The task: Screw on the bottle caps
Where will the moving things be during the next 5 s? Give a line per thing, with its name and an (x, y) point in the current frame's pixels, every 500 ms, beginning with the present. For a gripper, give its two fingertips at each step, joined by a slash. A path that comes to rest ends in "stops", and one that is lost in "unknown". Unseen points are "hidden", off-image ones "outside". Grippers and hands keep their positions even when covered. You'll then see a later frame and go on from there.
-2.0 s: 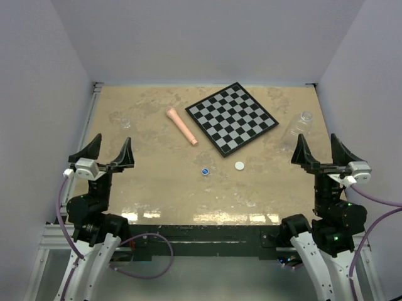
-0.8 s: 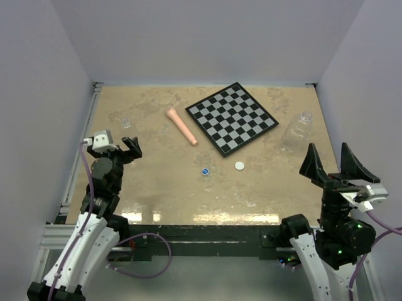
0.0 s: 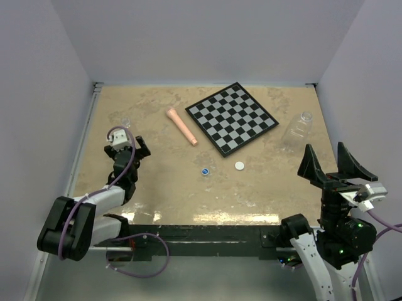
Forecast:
clear plastic bottle: (129, 134) (129, 134) (129, 134) (128, 127) (145, 118) (171, 148) (175, 158) (176, 158) (177, 157) (177, 156) (179, 154)
robot's left gripper: (121, 145)/(142, 139) (117, 139)/(137, 132) (115, 133)/(133, 128) (119, 121)/(135, 118) (144, 110)/(159, 119) (175, 143)/(182, 157) (179, 151)/(184, 164) (179, 151)/(184, 166) (179, 151)/(184, 166) (177, 150)/(184, 169) (179, 148)/(185, 169)
robot's right gripper: (309, 142)/(339, 140) (309, 142)/(339, 140) (309, 142)/(339, 140) (305, 144)/(335, 139) (254, 128)/(276, 111) (214, 142)/(226, 126) (178, 140)/(192, 122) (168, 147)/(181, 133) (166, 151)/(177, 139) (173, 148)/(178, 142) (180, 143)/(185, 137)

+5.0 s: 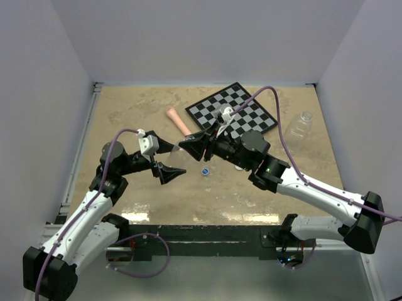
clear plastic bottle: (179, 154) (178, 152) (177, 151) (167, 152) (159, 148) (157, 147) (157, 148) (157, 148) (157, 148) (161, 151) (169, 156)
robot's left gripper: (179, 148)/(185, 170) (181, 152)/(185, 169) (177, 153)/(183, 167) (165, 152)/(174, 167) (156, 147)/(168, 160) (154, 147)/(167, 159) (154, 147)/(167, 160) (155, 148)/(167, 161) (155, 148)/(167, 161) (156, 148)/(168, 161) (167, 156)/(176, 170)
robot's right gripper: (180, 143)/(185, 137) (179, 142)/(184, 137) (183, 142)/(199, 128) (195, 140)/(217, 132) (199, 159)/(216, 152) (199, 168)/(210, 163) (201, 171)/(209, 167) (201, 173)/(208, 169) (201, 173)/(208, 169) (201, 171)/(206, 168) (202, 147)/(207, 142)

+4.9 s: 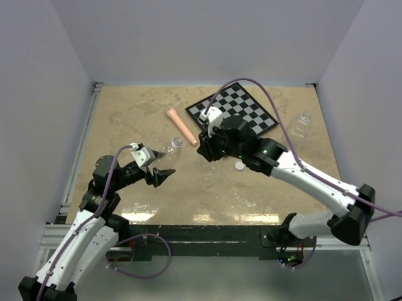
clear plastic bottle: (168, 156) (176, 160) (180, 163) (180, 165) (180, 166) (180, 167) (179, 165) stops
blue and white bottle cap: hidden (207, 147) (204, 153) (200, 158) (199, 162) (198, 162) (196, 159) (194, 151) (196, 153) (199, 157) (196, 155)
robot's left gripper: (166, 155)/(175, 169) (176, 156)/(181, 173) (181, 159)/(184, 177) (182, 160)/(184, 179) (183, 164)/(184, 182) (183, 164)/(184, 183) (182, 162)/(185, 180) (180, 157)/(186, 174) (179, 156)/(186, 172) (184, 160)/(189, 177) (185, 162)/(190, 179)
robot's right gripper: (200, 149)/(205, 145) (205, 150)/(209, 142) (202, 156)/(203, 148) (199, 161)/(200, 153) (199, 165)/(200, 157) (198, 167)/(199, 158) (196, 163)/(197, 155) (193, 153)/(196, 146) (195, 154)/(198, 148) (198, 160)/(200, 154) (197, 161)/(199, 154)

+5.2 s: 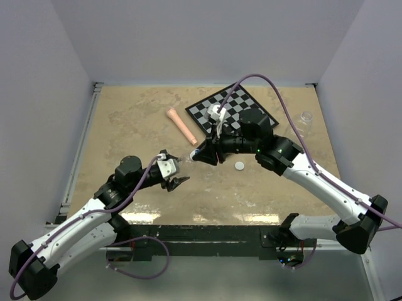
clear plastic bottle: (180, 163) (184, 158) (189, 155) (192, 153) (194, 155) (193, 161) (192, 165) (192, 166) (192, 166) (193, 156) (195, 147)
blue and white bottle cap: (195, 154) (196, 147) hidden hidden (207, 143) (207, 152) (207, 157) (207, 159) (207, 159) (205, 146) (205, 135)
robot's left gripper: (184, 160)/(190, 176) (182, 152)/(192, 167) (181, 147)/(193, 160) (188, 139)/(199, 154) (191, 150)/(197, 167) (197, 160)/(199, 178) (198, 162)/(199, 181) (199, 163)/(199, 182) (199, 164)/(199, 183) (197, 154)/(201, 172) (192, 142)/(203, 156)
robot's right gripper: (193, 157)/(195, 151) (193, 147)/(198, 143) (197, 139)/(203, 137) (201, 136)/(217, 125) (213, 145)/(227, 124) (208, 163)/(213, 138) (203, 166)/(205, 146) (202, 167)/(203, 148) (203, 164)/(203, 154) (200, 151)/(202, 142) (200, 137)/(204, 131)

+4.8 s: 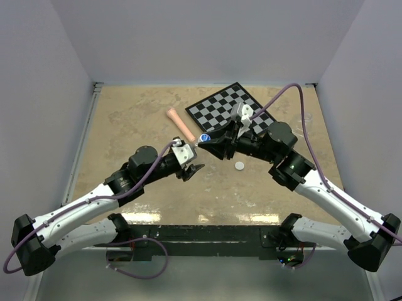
clear plastic bottle: (193, 150) (197, 142) (194, 139) (196, 155) (197, 161) (197, 162) (197, 162) (198, 148) (204, 139) (207, 137) (199, 143)
blue and white bottle cap: (204, 139) (207, 129) (203, 125) (207, 144) (208, 151) (209, 151) (209, 151) (210, 136) (213, 125) (215, 124) (212, 133)
robot's left gripper: (196, 148)/(204, 164) (189, 138)/(202, 152) (190, 135)/(200, 150) (203, 154)/(205, 172) (205, 159)/(205, 177) (205, 160)/(205, 178) (205, 161)/(205, 179) (198, 145)/(204, 162) (195, 139)/(208, 151) (195, 136)/(209, 147) (188, 136)/(197, 151)
robot's right gripper: (199, 143)/(202, 136) (201, 133)/(206, 128) (205, 143)/(215, 129) (211, 150)/(217, 131) (208, 160)/(209, 143) (207, 159)/(207, 143) (205, 155)/(206, 147) (206, 138)/(208, 131) (208, 127)/(212, 123) (211, 126)/(218, 122) (216, 137)/(233, 119)

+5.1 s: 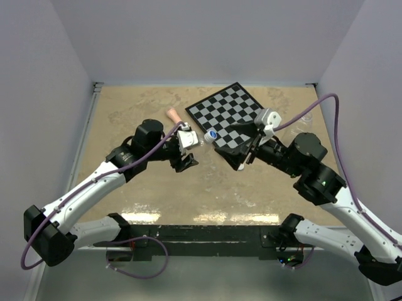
clear plastic bottle: (197, 145) (198, 161) (197, 164) (197, 165) (196, 164) (196, 158) (197, 152) (201, 155) (205, 164) stops
blue and white bottle cap: (211, 135) (214, 155) (213, 159) (212, 161) (211, 160) (209, 150) (208, 141) (208, 141) (215, 150) stops
robot's left gripper: (194, 146)/(198, 162) (200, 161)/(199, 178) (201, 164)/(199, 182) (202, 166)/(199, 183) (199, 163)/(198, 180) (194, 152)/(201, 169) (192, 149)/(203, 163) (203, 158)/(210, 173) (210, 165)/(214, 181) (211, 164)/(214, 181) (211, 162)/(216, 179)
robot's right gripper: (216, 147)/(230, 126) (219, 169)/(225, 144) (213, 170)/(215, 150) (210, 169)/(211, 156) (208, 164)/(209, 155) (205, 150)/(208, 142) (206, 143)/(210, 137) (214, 143)/(222, 127) (207, 151)/(212, 135) (206, 152)/(209, 140) (206, 150)/(207, 143)

